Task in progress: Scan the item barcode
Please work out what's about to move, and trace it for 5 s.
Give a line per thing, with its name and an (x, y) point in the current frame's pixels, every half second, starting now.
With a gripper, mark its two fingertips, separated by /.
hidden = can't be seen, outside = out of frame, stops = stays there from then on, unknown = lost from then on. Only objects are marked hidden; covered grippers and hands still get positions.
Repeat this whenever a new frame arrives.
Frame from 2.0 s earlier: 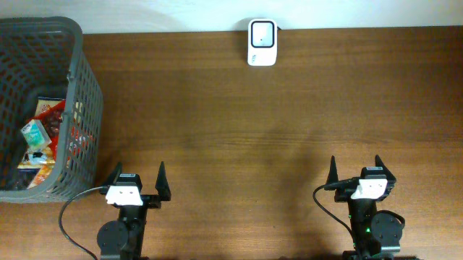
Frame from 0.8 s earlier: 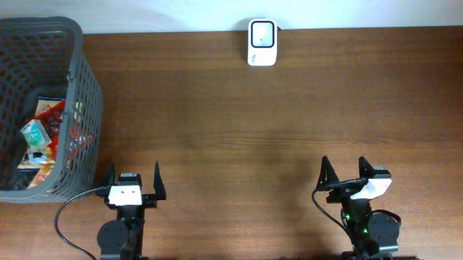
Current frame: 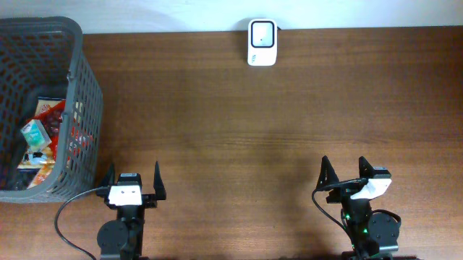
robot's left gripper: (114, 165)/(154, 163) (114, 165)/(154, 163) (114, 165)/(154, 163) (114, 165)/(154, 163) (114, 165)/(154, 163) (114, 165)/(154, 163) (114, 165)/(154, 163) (114, 165)/(154, 163) (138, 155)/(177, 167) (152, 157)/(192, 182) (89, 137)/(147, 150)

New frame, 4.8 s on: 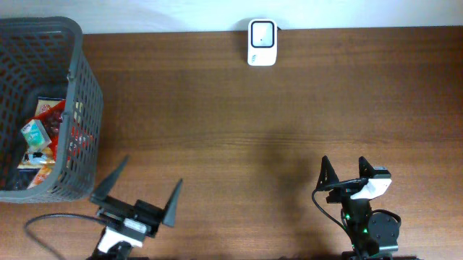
robot's left gripper: (123, 153)/(173, 173) (97, 113)/(153, 133) (111, 92)/(156, 100) outside/(24, 78) outside/(12, 94) (5, 134)/(31, 107) (18, 134)/(50, 108) (30, 149)/(58, 124) (35, 144)/(50, 132) (39, 139)/(42, 136) outside

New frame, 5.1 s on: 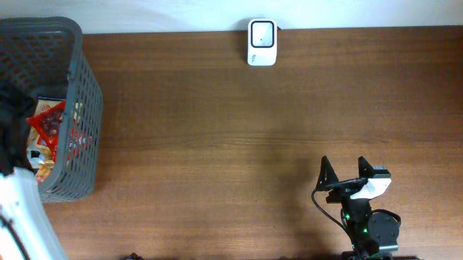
teal tissue pack: hidden (102, 75) (190, 100) (219, 138) stops
red Hacks candy bag: (58, 131) (58, 131) (58, 131) (58, 131) (58, 131) (58, 131) (57, 131) (55, 131) (52, 131) (35, 88) (103, 48)
robot's left gripper: outside/(2, 92) (113, 81)/(116, 80) (191, 110)/(194, 110) (197, 117)/(212, 117) (139, 65)/(179, 63) outside/(35, 82) (22, 128)/(50, 102) (48, 139)/(66, 121) (61, 131)/(61, 131) (23, 86)/(23, 86) (86, 31)/(86, 31)

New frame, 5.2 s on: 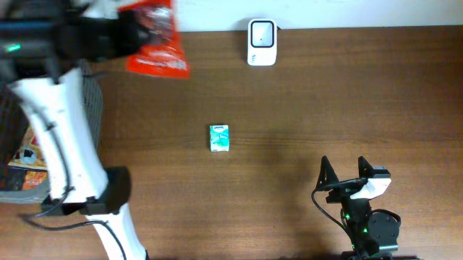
red Hacks candy bag: (156, 40) (235, 109) (243, 133) stops
large yellow packet: (45, 134) (45, 134) (45, 134) (45, 134) (45, 134) (45, 134) (45, 133) (43, 125) (40, 112) (38, 100) (63, 67)
robot's left gripper: (154, 37)/(154, 37) (243, 105)/(243, 105) (232, 122)/(256, 124) (138, 44)/(179, 43) (1, 89)/(45, 67) (24, 134)/(53, 113) (50, 153)/(74, 134) (55, 154)/(71, 142) (63, 149)/(63, 149) (26, 118)/(26, 118) (7, 76)/(7, 76)

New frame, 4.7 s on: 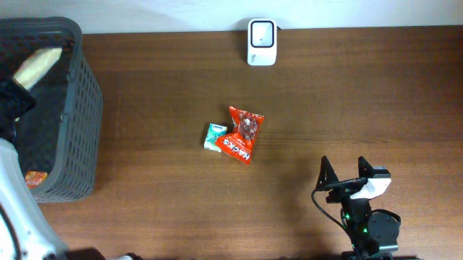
large yellow packet: (30, 78) (85, 59) (231, 92) (255, 106) (268, 114) stops
robot's left gripper: (14, 99)/(14, 99) (67, 67)/(67, 67) (210, 83)/(210, 83) (242, 111)/(258, 114) (172, 62)/(212, 64) (2, 81)/(50, 57) outside/(20, 125) (15, 172)/(39, 142) (18, 187)/(41, 158) (8, 186)/(37, 159) (4, 182)/(35, 158)

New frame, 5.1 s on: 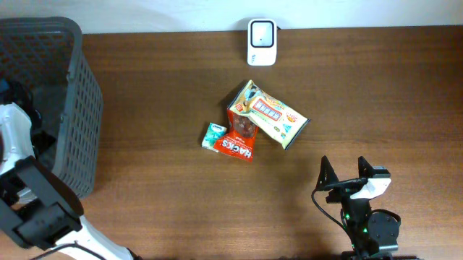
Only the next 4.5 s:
small orange pack: hidden (30, 181) (28, 180) (28, 180) (27, 180) hidden (71, 63) (224, 100) (257, 136) (268, 180)
robot's left gripper: (9, 182)/(39, 158) (26, 189)/(56, 168) (32, 187)/(44, 178) (31, 188)/(44, 178) (35, 182)/(35, 182) (9, 104)/(9, 104) (78, 41)/(78, 41) (226, 94)/(226, 94) (264, 131)/(265, 131) (254, 128)/(267, 132)

